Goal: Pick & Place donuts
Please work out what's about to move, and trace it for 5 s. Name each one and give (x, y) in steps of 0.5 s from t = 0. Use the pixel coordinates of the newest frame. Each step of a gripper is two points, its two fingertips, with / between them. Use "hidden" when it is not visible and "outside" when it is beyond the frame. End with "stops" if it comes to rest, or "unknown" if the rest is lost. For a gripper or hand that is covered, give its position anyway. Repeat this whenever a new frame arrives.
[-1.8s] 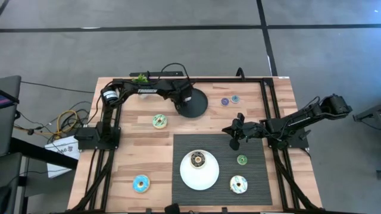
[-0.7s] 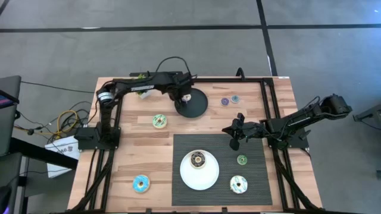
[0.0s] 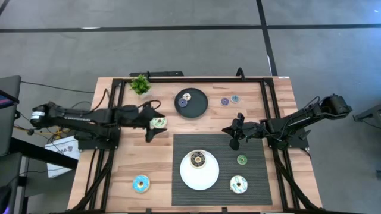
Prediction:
robot's right gripper: (222, 130)/(222, 130) (221, 126)/(221, 126) (222, 102)/(222, 102) (233, 93)/(236, 92) (231, 100)/(239, 97) (230, 101)/(238, 98) (231, 101)/(237, 99) (220, 94)/(225, 92) (199, 91)/(204, 88) (194, 97)/(198, 93) (194, 99)/(200, 94)

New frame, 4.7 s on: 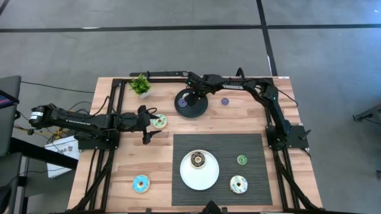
robot's left gripper: (160, 118)/(162, 130) (160, 118)/(162, 130) (160, 118)/(162, 130) (159, 118)/(162, 129) (153, 108)/(160, 118) (149, 108)/(157, 115) (152, 110)/(159, 118) (154, 112)/(161, 120) (155, 115)/(160, 120) (157, 117)/(162, 122) (159, 115)/(163, 120)
robot's right gripper: (193, 98)/(199, 94) (194, 99)/(200, 94) (205, 103)/(210, 97) (228, 126)/(231, 120) (233, 127)/(237, 122) (231, 129)/(235, 124) stops

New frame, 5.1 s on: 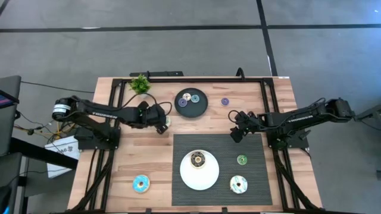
large green frosted donut: (164, 122) (164, 121) (164, 121) (164, 121) (164, 121) (164, 121) (165, 121) (169, 124) (179, 137) (187, 157) (190, 167)
robot's left gripper: (158, 113)/(162, 118) (156, 112)/(162, 117) (154, 112)/(162, 119) (155, 113)/(163, 120) (158, 115)/(165, 122) (159, 116)/(164, 120) (160, 117)/(164, 121) (165, 116)/(168, 120) (178, 129)/(181, 134) (184, 149)/(187, 154) (190, 158)/(192, 164)

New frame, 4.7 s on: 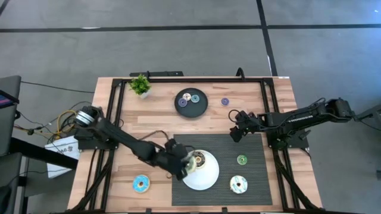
robot's left gripper: (188, 156)/(190, 162) (191, 160)/(193, 166) (189, 162)/(192, 169) (188, 160)/(191, 170) (177, 146)/(180, 155) (167, 134)/(169, 139) (161, 124)/(162, 128) (160, 120)/(161, 125) stops
robot's right gripper: (231, 129)/(235, 124) (230, 132)/(235, 128) (230, 132)/(235, 128) (230, 133)/(235, 128) (230, 132)/(234, 128) (229, 132)/(233, 128) (222, 125)/(227, 120) (220, 101)/(227, 95) (220, 96)/(229, 92) (220, 104)/(229, 100) (220, 100)/(229, 96)

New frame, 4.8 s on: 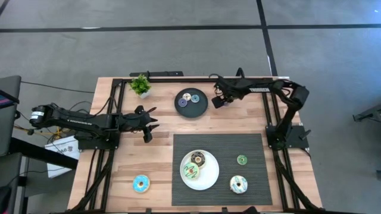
robot's right gripper: (220, 101)/(229, 97) (222, 104)/(230, 100) (222, 105)/(230, 101) (222, 105)/(229, 102) (222, 105)/(228, 102) (205, 100)/(210, 97) (195, 102)/(200, 99) (195, 105)/(201, 100) (196, 101)/(202, 96) (207, 119)/(213, 113) (230, 149)/(238, 144)

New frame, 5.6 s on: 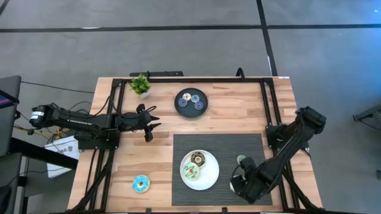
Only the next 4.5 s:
large white donut with blue drizzle: (239, 184) (239, 184) (239, 184) (239, 184) (234, 180) (218, 168) (210, 164) (210, 166) stops
robot's right gripper: (241, 181)/(251, 177) (242, 182)/(251, 178) (238, 184)/(247, 180) (239, 184)/(245, 181) (238, 183)/(244, 180) (219, 165)/(224, 162) (210, 167)/(213, 163) (210, 168)/(215, 163) stops

